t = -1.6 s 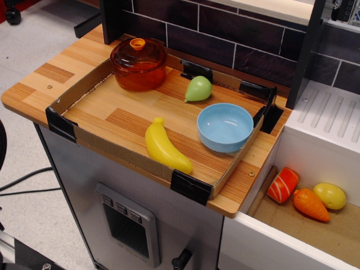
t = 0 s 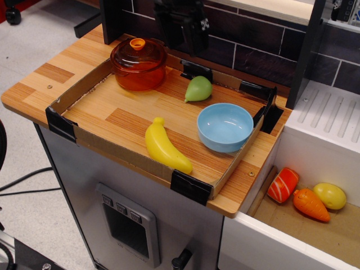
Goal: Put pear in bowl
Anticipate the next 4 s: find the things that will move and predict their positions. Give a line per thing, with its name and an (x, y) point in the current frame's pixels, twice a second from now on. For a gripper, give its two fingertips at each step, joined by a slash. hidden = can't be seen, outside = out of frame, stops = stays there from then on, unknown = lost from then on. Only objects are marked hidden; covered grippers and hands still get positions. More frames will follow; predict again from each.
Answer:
green toy pear: (199, 89) (199, 89) (200, 90) (203, 84) (205, 59) (214, 51) (227, 87) (227, 127) (238, 124)
black robot gripper: (172, 46)/(196, 55) (183, 66)/(207, 77) (189, 84)/(211, 96) (192, 85)/(216, 96) (192, 62)/(220, 70) (200, 55)/(230, 61) (214, 92)/(244, 101) (209, 98)/(241, 108) (208, 65)/(244, 70)

